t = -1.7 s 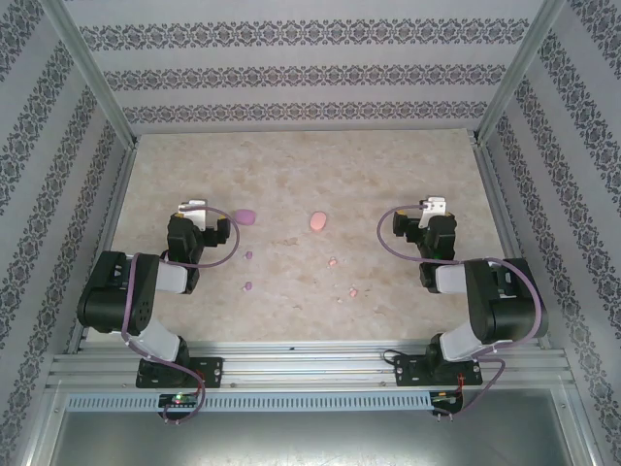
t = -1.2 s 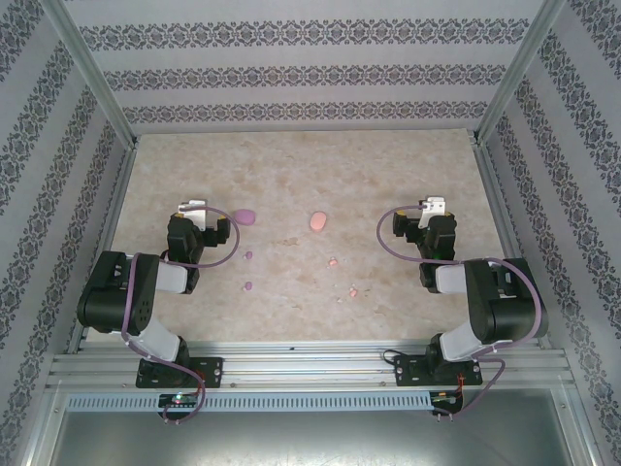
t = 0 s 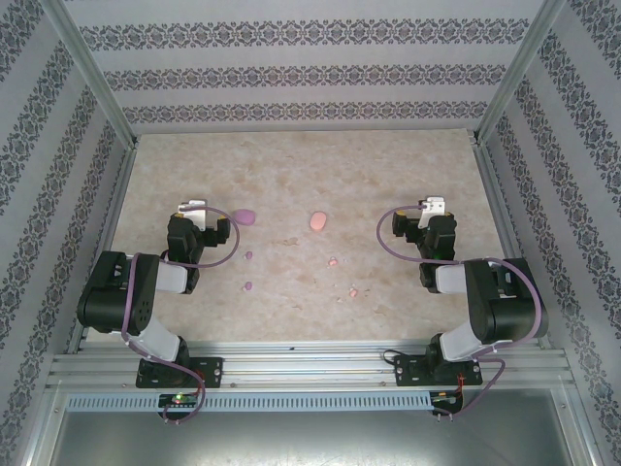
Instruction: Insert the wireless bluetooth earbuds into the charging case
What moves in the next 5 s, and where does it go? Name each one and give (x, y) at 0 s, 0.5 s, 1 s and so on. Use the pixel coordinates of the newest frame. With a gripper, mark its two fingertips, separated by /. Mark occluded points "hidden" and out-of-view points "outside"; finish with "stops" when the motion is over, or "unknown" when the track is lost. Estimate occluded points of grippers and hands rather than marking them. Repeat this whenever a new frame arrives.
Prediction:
pink charging case: (318, 221) (318, 221) (318, 221) hidden hidden hidden hidden hidden (332, 227) (324, 217) (314, 203)
robot's left gripper: (188, 213)/(221, 215) (183, 199)/(217, 201) (256, 187)/(287, 195) (297, 203)/(322, 214) (310, 215)/(330, 226) (307, 219)/(325, 229) (310, 227)/(319, 234) (313, 231)/(320, 239) (323, 224)/(328, 234) (326, 227)/(330, 237) (285, 185)/(296, 201)
robot's right gripper: (402, 211)/(435, 212) (404, 207)/(438, 207) (381, 196)/(414, 200) (356, 220)/(383, 229) (370, 229)/(395, 241) (374, 230)/(398, 243) (371, 229)/(395, 242) (364, 223)/(385, 235) (335, 221)/(351, 234) (328, 225)/(332, 229) (321, 203)/(324, 209)

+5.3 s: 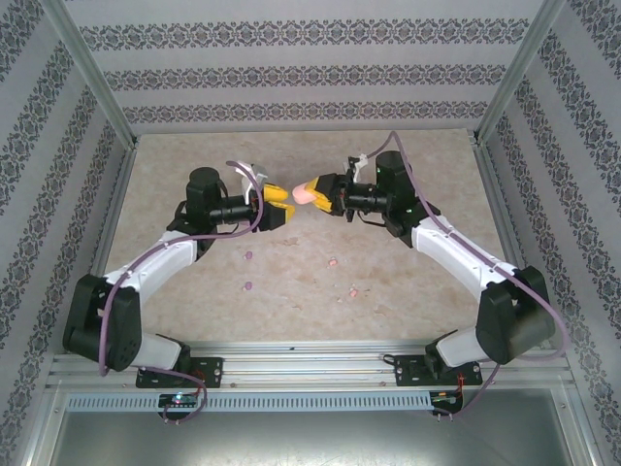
pink charging case: (305, 194) (298, 187) (298, 184) (298, 183) (298, 183) (298, 186) (298, 186) (299, 188) (297, 196) (296, 204) (295, 210)
robot's left gripper: (287, 195)/(294, 208) (296, 188)/(300, 201) (297, 185)/(301, 196) (299, 185)/(302, 194) (299, 186)/(302, 194) (298, 184)/(303, 195) (298, 186)/(302, 196) (299, 188)/(302, 196) (296, 196)/(297, 206) (295, 208)/(295, 218) (295, 211)/(294, 221)
robot's right gripper: (308, 190)/(309, 196) (302, 183)/(303, 189) (301, 182)/(302, 188) (300, 182)/(301, 188) (301, 182)/(302, 189) (302, 185)/(303, 191) (301, 184)/(303, 191) (303, 179)/(307, 198) (341, 183)/(356, 181) (313, 219)/(327, 198) (302, 221)/(312, 199)

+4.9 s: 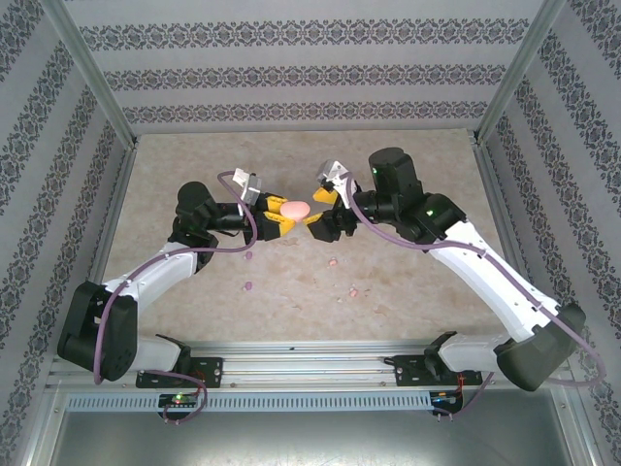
pink charging case: (295, 210) (295, 213) (295, 212) (294, 210) (293, 207) (292, 203) (288, 209) (284, 218) (279, 225) (278, 232) (278, 235)
robot's left gripper: (295, 211)/(294, 221) (295, 214)/(294, 223) (295, 213)/(294, 223) (293, 212)/(292, 221) (293, 213)/(292, 222) (292, 209)/(292, 218) (286, 214)/(289, 222) (283, 223)/(286, 231) (278, 231)/(281, 240) (275, 234)/(279, 243) (275, 236)/(279, 245)
robot's right gripper: (304, 222)/(314, 199) (299, 220)/(308, 197) (297, 225)/(304, 206) (298, 216)/(303, 205) (301, 195)/(311, 183) (299, 187)/(312, 179) (326, 206)/(340, 210) (325, 245)/(336, 251) (318, 249)/(328, 245) (330, 265)/(338, 255) (332, 264)/(337, 257)

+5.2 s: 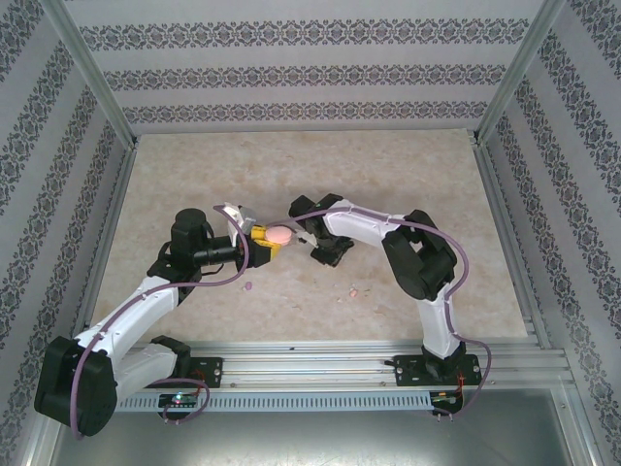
robot's right gripper: (336, 260)/(339, 255) (341, 252)/(345, 250) (330, 235)/(338, 235) (326, 248)/(337, 241) (334, 255)/(343, 245) (337, 257)/(342, 250) (333, 258)/(341, 249) (334, 254)/(340, 248) (332, 254)/(338, 248) (334, 253)/(337, 251) (320, 249)/(322, 248)

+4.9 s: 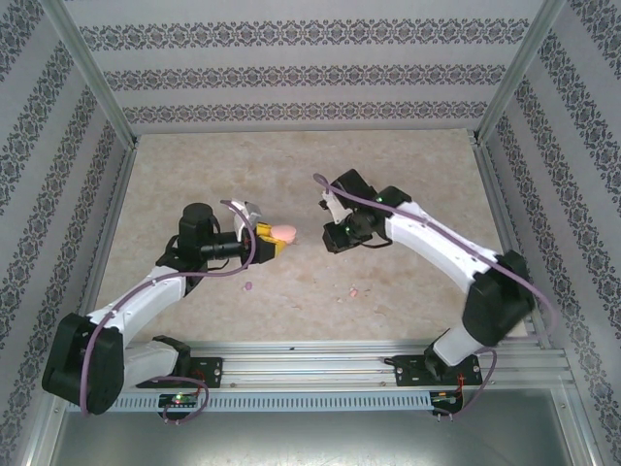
robot's right gripper: (329, 245)/(332, 244) (303, 245)/(305, 245) (291, 235)/(292, 234) (292, 227)/(293, 227) (286, 226)/(288, 226) (281, 227)/(283, 227) (282, 226)/(285, 226) (282, 228)/(288, 227) stops

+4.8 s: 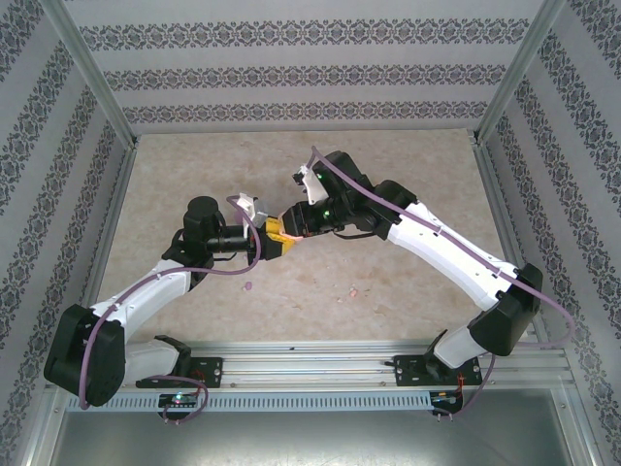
robot's right gripper: (284, 227)/(291, 226) (287, 231)/(292, 230) (295, 224)/(303, 223) (340, 225)/(348, 228) (352, 259)/(359, 264) (350, 277)/(357, 283) (348, 284)/(356, 289) (336, 270)/(341, 271) (347, 288)/(351, 287) (357, 286)/(361, 286) (359, 302)/(363, 302)

